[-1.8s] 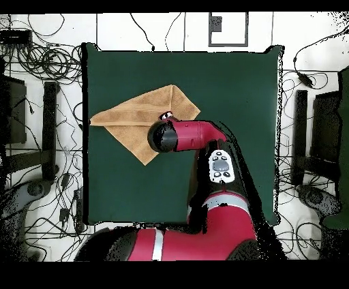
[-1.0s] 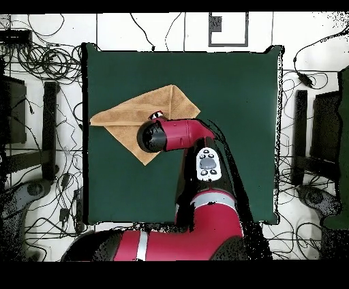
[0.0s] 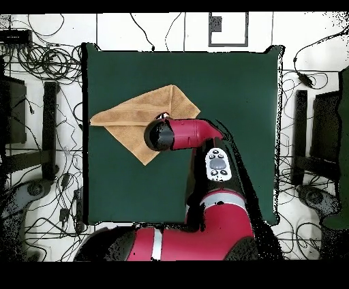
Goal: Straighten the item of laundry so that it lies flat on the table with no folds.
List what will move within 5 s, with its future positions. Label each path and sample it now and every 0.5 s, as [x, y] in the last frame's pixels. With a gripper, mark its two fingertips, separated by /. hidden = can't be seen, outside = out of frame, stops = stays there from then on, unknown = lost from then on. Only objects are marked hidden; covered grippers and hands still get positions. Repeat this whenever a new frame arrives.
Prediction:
gripper: [174, 124]/[174, 124] [176, 128]/[176, 128] [175, 129]/[175, 129] [173, 129]/[173, 129] [169, 129]/[169, 129] [169, 129]/[169, 129] [170, 129]/[170, 129] [169, 129]/[169, 129] [169, 129]/[169, 129] [169, 129]/[169, 129] [166, 127]/[166, 127]

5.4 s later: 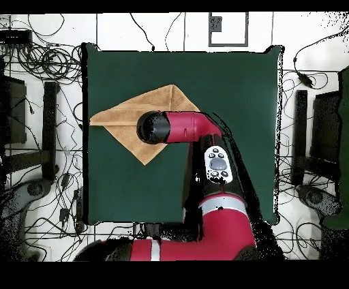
gripper: [167, 126]/[167, 126] [171, 124]/[171, 124] [170, 126]/[170, 126] [164, 131]/[164, 131] [161, 134]/[161, 134] [161, 134]/[161, 134] [161, 134]/[161, 134] [167, 128]/[167, 128] [168, 125]/[168, 125] [165, 128]/[165, 128] [165, 131]/[165, 131]

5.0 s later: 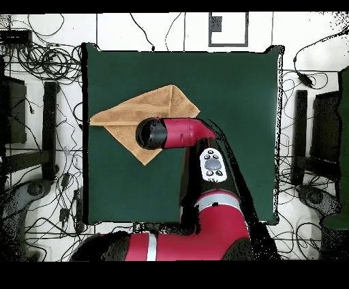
gripper: [165, 132]/[165, 132] [165, 133]/[165, 133] [166, 135]/[166, 135] [166, 135]/[166, 135] [167, 138]/[167, 138] [171, 139]/[171, 139] [169, 145]/[169, 145] [167, 152]/[167, 152] [167, 153]/[167, 153] [171, 138]/[171, 138] [177, 115]/[177, 115]

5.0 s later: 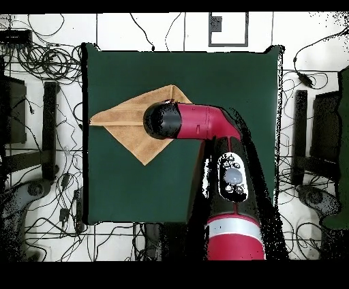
gripper: [177, 114]/[177, 114] [177, 104]/[177, 104] [174, 108]/[174, 108] [177, 114]/[177, 114] [181, 116]/[181, 116] [181, 118]/[181, 118] [181, 117]/[181, 117] [189, 112]/[189, 112] [192, 111]/[192, 111] [185, 112]/[185, 112] [175, 112]/[175, 112]

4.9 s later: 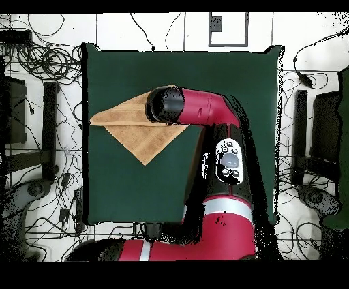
gripper: [176, 112]/[176, 112] [170, 111]/[170, 111] [168, 114]/[168, 114] [168, 118]/[168, 118] [165, 126]/[165, 126] [166, 129]/[166, 129] [165, 129]/[165, 129] [166, 130]/[166, 130] [176, 125]/[176, 125] [184, 123]/[184, 123] [188, 124]/[188, 124]

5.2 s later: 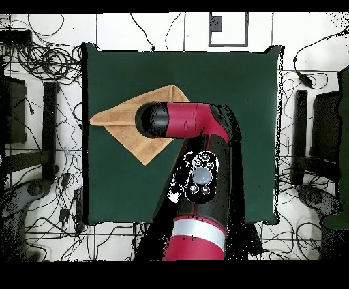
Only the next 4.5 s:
gripper: [188, 124]/[188, 124] [188, 124]/[188, 124] [188, 121]/[188, 121] [190, 117]/[191, 119] [188, 115]/[194, 125] [188, 108]/[192, 118] [188, 112]/[190, 123] [183, 120]/[183, 131] [178, 121]/[178, 131] [174, 118]/[174, 129]

